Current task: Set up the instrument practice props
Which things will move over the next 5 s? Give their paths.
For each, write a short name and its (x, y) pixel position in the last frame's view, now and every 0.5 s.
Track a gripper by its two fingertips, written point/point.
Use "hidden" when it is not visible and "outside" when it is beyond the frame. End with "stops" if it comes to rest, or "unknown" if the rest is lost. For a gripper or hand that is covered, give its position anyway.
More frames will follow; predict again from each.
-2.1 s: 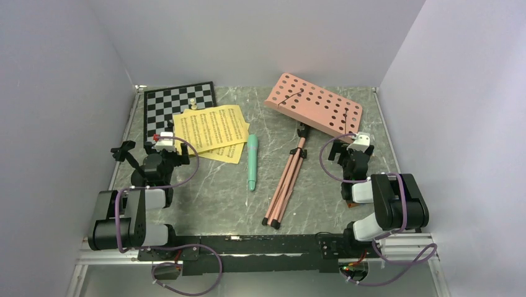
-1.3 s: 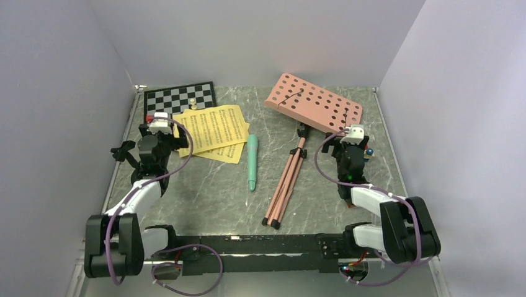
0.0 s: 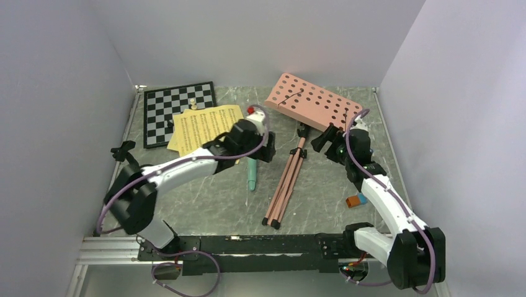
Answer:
pink music stand: (306, 127) (306, 127) (306, 127) (306, 127) (306, 124) (314, 110) (317, 92) (319, 73) (325, 71) (332, 73) (337, 74)
robot's left gripper: (255, 145)/(274, 151) (273, 156)/(291, 166) (280, 164)/(297, 175) (274, 169)/(290, 180) (272, 170)/(289, 181) (275, 158)/(293, 170) (273, 153)/(289, 168) (273, 156)/(287, 172) (279, 159)/(291, 176) (283, 156)/(294, 174) (288, 163)/(296, 179)
robot's right gripper: (313, 141)/(330, 151) (304, 148)/(317, 157) (300, 140)/(310, 147) (294, 139)/(300, 143) (297, 140)/(300, 142) (305, 135)/(308, 137) (307, 123)/(311, 124) (307, 109)/(312, 108) (313, 102)/(318, 100) (313, 108)/(317, 106) (315, 109)/(319, 106)

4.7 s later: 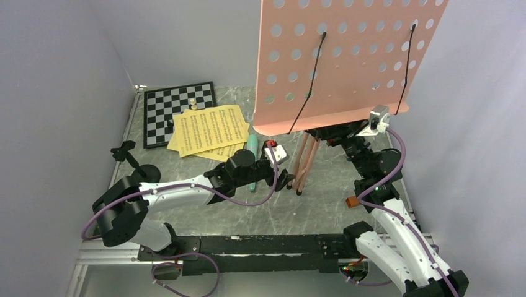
pink music stand: (337, 74) (338, 74) (337, 75) (336, 77) (331, 80) (325, 83) (330, 79) (332, 70) (321, 70) stops
teal toy microphone: (252, 162) (252, 162) (252, 162) (252, 162) (252, 162) (252, 162) (248, 162) (237, 162) (235, 162) (237, 162) (240, 162)
robot's left gripper: (285, 158)/(295, 176) (289, 165)/(297, 181) (291, 169)/(297, 180) (295, 176)/(295, 176) (290, 171)/(290, 171) (279, 168)/(279, 168) (269, 155)/(269, 155) (263, 142)/(263, 142) (261, 141)/(261, 141) (261, 135)/(262, 135) (260, 136)/(260, 136)
robot's right gripper: (315, 109)/(319, 106) (315, 109)/(319, 107) (313, 111)/(317, 108) (314, 113)/(318, 110) (314, 112)/(318, 109) (314, 113)/(319, 110) (316, 106)/(321, 103) (317, 95)/(322, 93) (307, 97)/(312, 94) stops

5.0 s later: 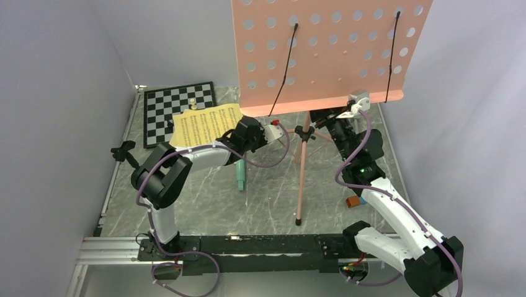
robot's left gripper: (260, 136)/(261, 136) (247, 131)/(252, 138) (244, 126)/(252, 136) (246, 127)/(255, 138) (251, 123)/(262, 135) (256, 129)/(267, 142) (256, 130)/(267, 144) (257, 132)/(267, 145) (257, 134)/(268, 146) (260, 133)/(271, 146) (264, 125)/(274, 138)
robot's right gripper: (307, 93)/(312, 91) (308, 93)/(313, 91) (308, 96)/(315, 93) (308, 103)/(326, 96) (318, 130)/(337, 121) (315, 143)/(334, 135) (316, 146)/(330, 138) (310, 148)/(321, 141) (311, 143)/(321, 136) (312, 139)/(316, 137) (311, 139)/(314, 137)

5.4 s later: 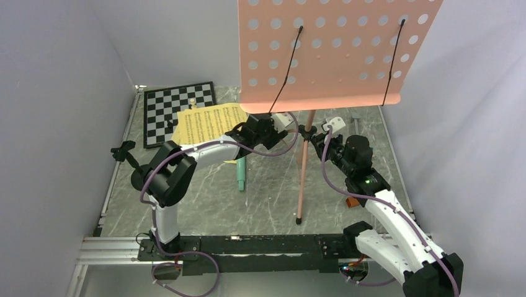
pink music stand: (327, 66) (325, 63) (321, 63) (319, 64) stops
robot's left gripper: (266, 123)/(276, 136) (263, 118)/(272, 131) (257, 115)/(269, 129) (258, 109)/(273, 125) (259, 115)/(274, 130) (261, 117)/(276, 133) (263, 119)/(277, 135) (262, 120)/(276, 136) stops
robot's right gripper: (311, 139)/(314, 137) (305, 137)/(308, 136) (302, 136)/(305, 135) (301, 137)/(303, 137) (300, 142)/(312, 141) (299, 138)/(309, 138) (302, 136)/(307, 136) (304, 135)/(304, 135) (301, 135)/(301, 136) (304, 130)/(300, 141) (311, 137)/(326, 139)

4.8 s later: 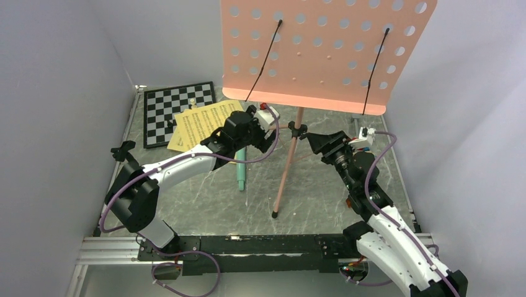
pink music stand: (316, 66) (316, 66) (316, 66) (316, 66) (316, 65) (315, 65) (314, 65) (311, 66) (307, 66) stops
robot's right gripper: (309, 133)/(317, 139) (312, 140)/(331, 133) (307, 147)/(320, 134) (303, 145)/(311, 134) (299, 141)/(304, 132) (301, 134)/(301, 133) (300, 136)/(301, 135) (297, 136)/(298, 135) stops

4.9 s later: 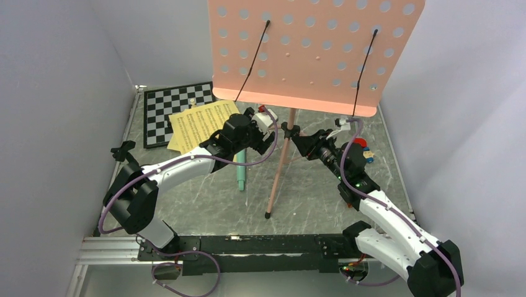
robot's right gripper: (293, 137)/(296, 137) (295, 137)/(295, 137) (297, 138)/(296, 139) (307, 131)/(313, 135) (299, 151)/(312, 144) (300, 145)/(309, 137) (294, 147)/(302, 137) (301, 136)/(302, 136) (297, 144)/(306, 137) (292, 146)/(301, 136) (292, 144)/(300, 134)

